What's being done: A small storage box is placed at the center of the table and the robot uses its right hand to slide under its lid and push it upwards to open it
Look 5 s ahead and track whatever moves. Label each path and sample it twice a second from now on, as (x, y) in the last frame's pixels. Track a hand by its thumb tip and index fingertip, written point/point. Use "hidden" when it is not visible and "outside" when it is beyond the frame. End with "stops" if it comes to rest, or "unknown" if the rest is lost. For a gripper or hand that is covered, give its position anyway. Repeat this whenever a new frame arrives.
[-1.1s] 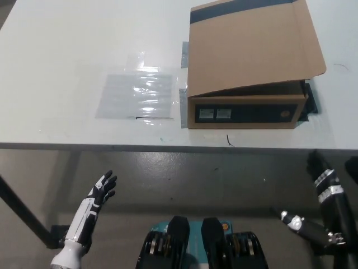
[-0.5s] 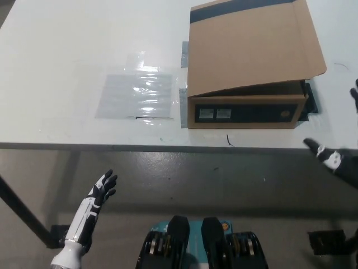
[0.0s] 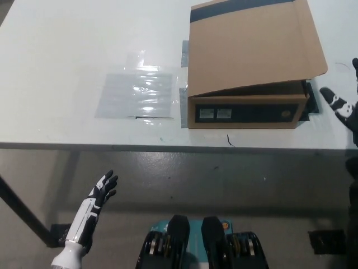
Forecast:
brown cardboard box with hinged lid: (252, 65) (252, 65) (252, 65) (252, 65) (252, 65) (251, 65) (249, 64) (248, 62) (246, 61) (233, 61) (209, 60)
left robot hand: (111, 171)/(117, 177) (113, 172)/(118, 178) (114, 172)/(119, 178) (114, 172)/(119, 178) (114, 172)/(119, 178) (114, 172)/(119, 178) (114, 172)/(119, 178) (114, 172)/(119, 178) (114, 171)/(119, 176) (114, 168)/(119, 173) (114, 164)/(119, 170)
right robot hand: (322, 90)/(355, 60) (329, 67)/(350, 50) (327, 68)/(341, 57) (322, 69)/(330, 58) (307, 77)/(323, 59) (301, 81)/(313, 69) (289, 77)/(300, 66) (267, 70)/(280, 61) (234, 65)/(248, 55) (182, 66)/(198, 53) (132, 84)/(150, 63)

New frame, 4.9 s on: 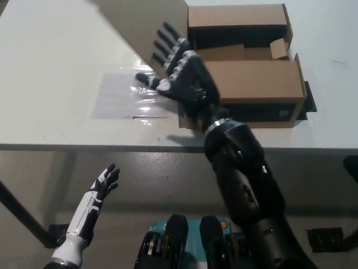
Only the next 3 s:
brown cardboard box with hinged lid: (214, 59) (186, 63) (185, 61) (185, 58) stops
right robot hand: (137, 76)/(154, 55) (112, 115)/(133, 93) (115, 115)/(128, 98) (101, 97)/(119, 44) (96, 218)/(87, 100) (288, 261)/(263, 133) (308, 237)/(320, 155)

